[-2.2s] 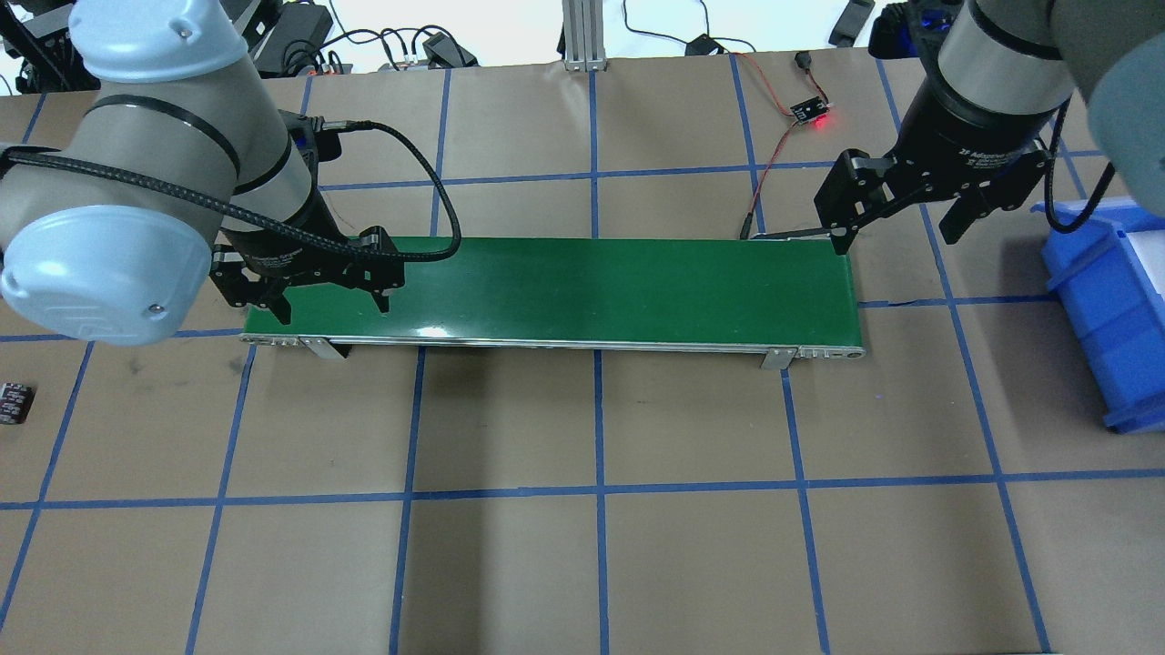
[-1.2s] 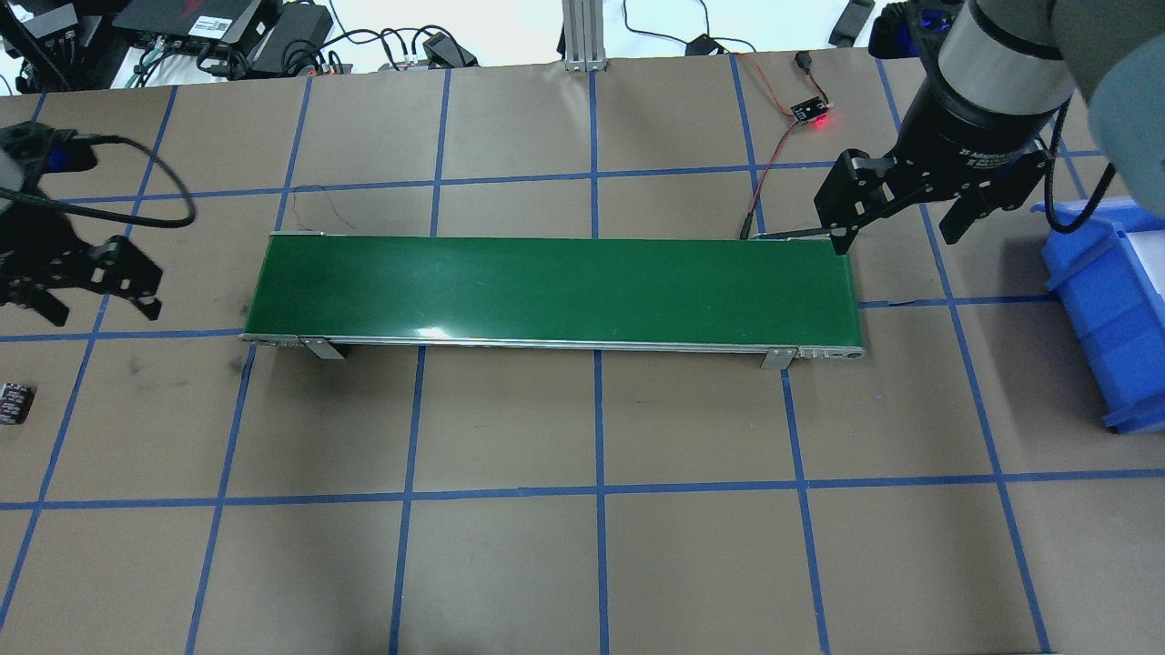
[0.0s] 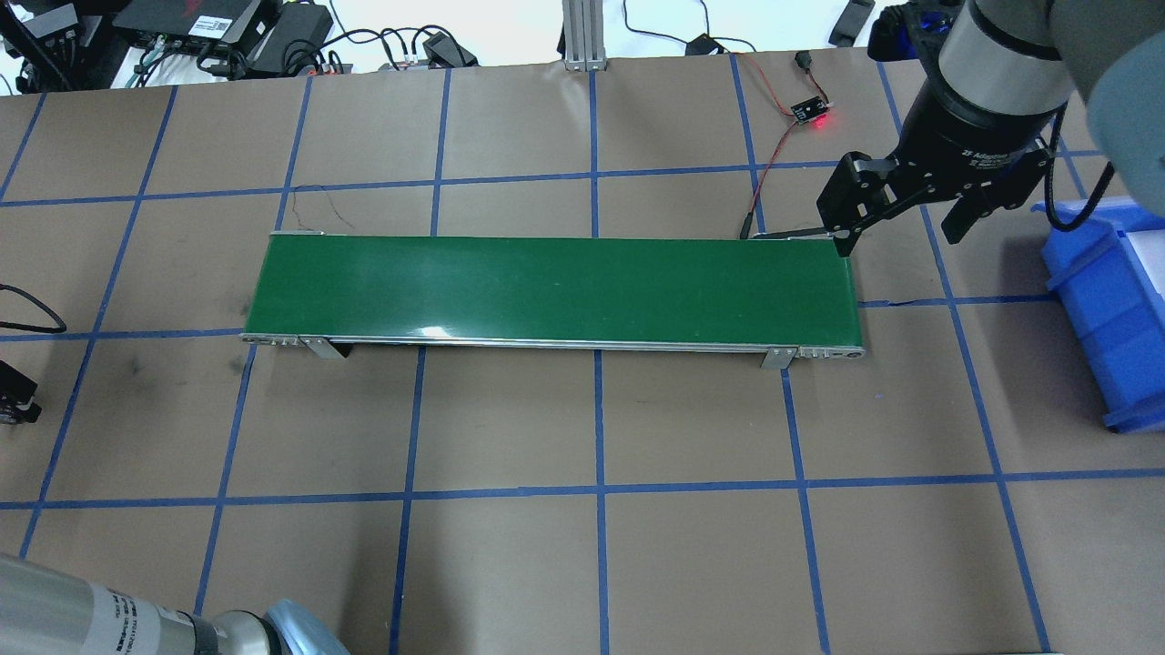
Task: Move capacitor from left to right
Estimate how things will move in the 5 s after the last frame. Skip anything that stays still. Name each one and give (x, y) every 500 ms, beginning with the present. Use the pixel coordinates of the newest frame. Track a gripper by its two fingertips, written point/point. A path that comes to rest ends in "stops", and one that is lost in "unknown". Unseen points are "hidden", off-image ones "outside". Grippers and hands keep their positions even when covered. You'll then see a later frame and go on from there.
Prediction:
black cylindrical capacitor: (15, 402) (15, 402) (15, 402) (15, 402) (15, 402) (15, 402) (13, 402) (12, 388) (30, 332) (127, 282) (231, 250)
robot's left gripper: outside/(30, 416) outside/(34, 414) outside/(34, 418) outside/(26, 413) outside/(17, 408) outside/(19, 404) outside/(21, 403) outside/(15, 404) (4, 353)/(29, 354) (131, 255)/(156, 261) (229, 251)/(251, 257)

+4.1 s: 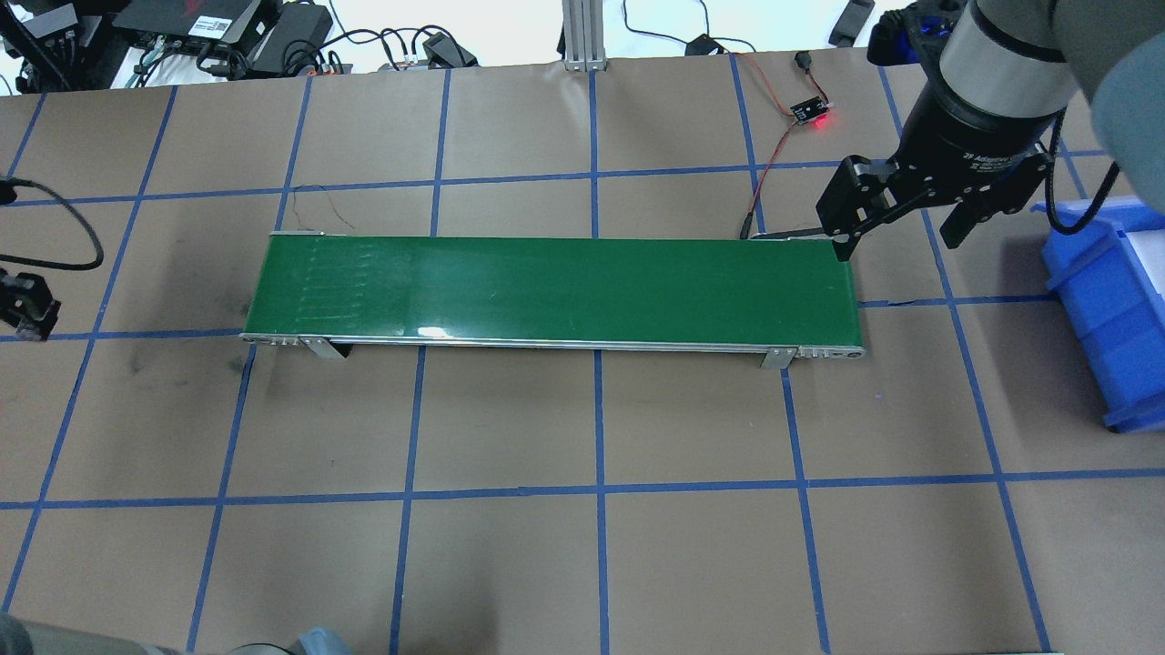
black cylindrical capacitor: (35, 318) (158, 270) (242, 254) (270, 269) (292, 277) (324, 278) (346, 277) (373, 277) (402, 278) (431, 278) (459, 278)
robot's left gripper: (20, 325)/(45, 327) (166, 247)/(190, 253) (240, 256)/(262, 261) (262, 270)/(282, 274) (257, 282)/(292, 285) (225, 284)/(290, 287) (203, 299)/(274, 300) (179, 306)/(255, 308) (161, 301)/(239, 305) (143, 301)/(225, 308) (136, 299)/(219, 305)
robot's right gripper: (843, 254)/(944, 241) (844, 254)/(945, 241) (844, 254)/(945, 241) (844, 254)/(945, 241) (844, 254)/(945, 241) (838, 255)/(937, 243) (803, 256)/(885, 247) (786, 272)/(858, 265) (773, 274)/(844, 270) (754, 270)/(823, 272) (752, 267)/(821, 272)

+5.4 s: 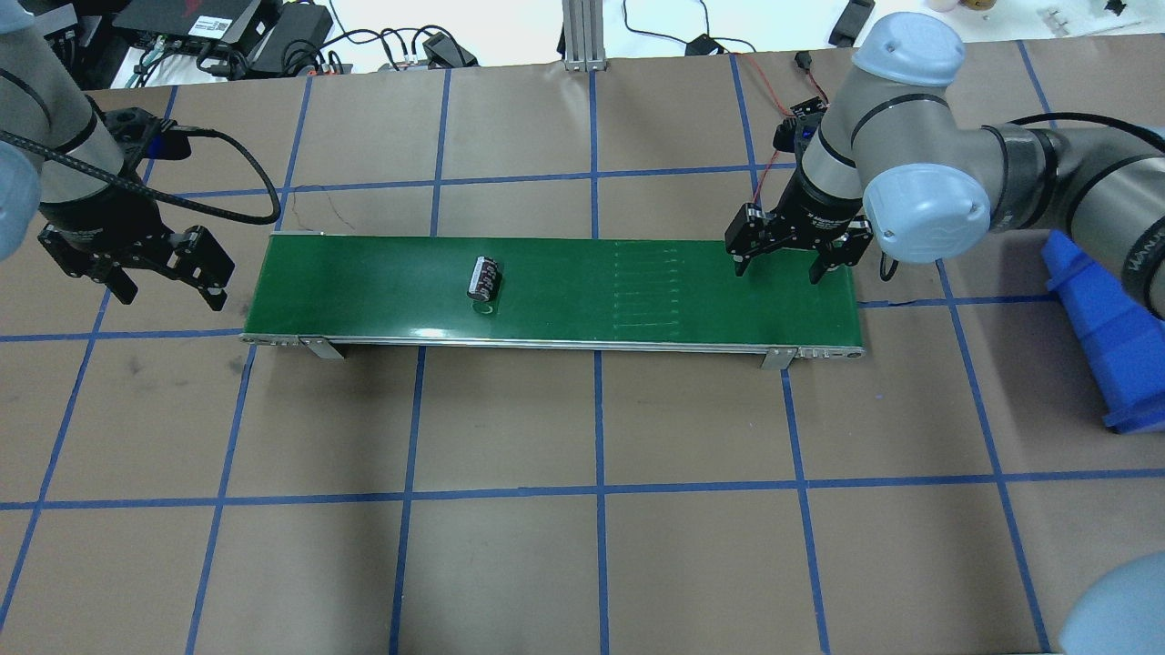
black cylindrical capacitor: (482, 278) (515, 278) (544, 280) (572, 280) (603, 280) (636, 280) (667, 281) (697, 282) (729, 282) (762, 284) (809, 278)
robot's left gripper: (134, 298)/(218, 305) (126, 298)/(211, 305) (123, 299)/(208, 306) (120, 300)/(206, 308) (119, 305)/(205, 313) (119, 306)/(205, 314) (119, 306)/(205, 314) (117, 307)/(203, 314) (116, 313)/(202, 320) (116, 317)/(202, 324) (115, 325)/(202, 330)
robot's right gripper: (751, 266)/(820, 272) (750, 268)/(819, 274) (749, 269)/(818, 275) (749, 269)/(818, 275) (749, 269)/(818, 275) (748, 269)/(817, 275) (747, 269)/(817, 275) (747, 270)/(816, 276) (747, 270)/(815, 276) (751, 273)/(814, 278) (791, 285)/(823, 285)

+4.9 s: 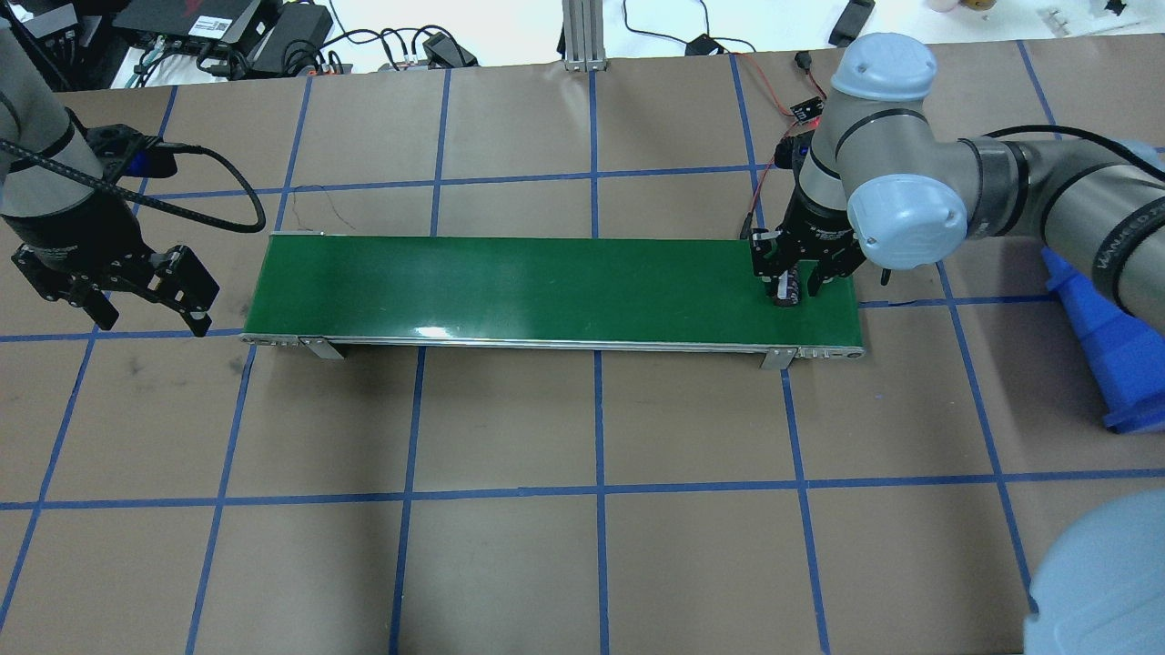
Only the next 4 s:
black cylindrical capacitor: (786, 286) (877, 254) (1072, 227) hidden hidden (1163, 286) stops
robot's left gripper: (114, 324)/(201, 330) (104, 326)/(195, 328) (77, 326)/(175, 329) (87, 331)/(185, 329) (84, 335)/(184, 332) (87, 336)/(186, 332) (83, 342)/(183, 339) (85, 341)/(184, 337) (105, 330)/(201, 325)
robot's right gripper: (777, 283)/(827, 283) (827, 262)/(853, 260) (1070, 209)/(1099, 202) outside outside outside (1157, 178)/outside (886, 188)/(979, 163) (819, 211)/(915, 187)

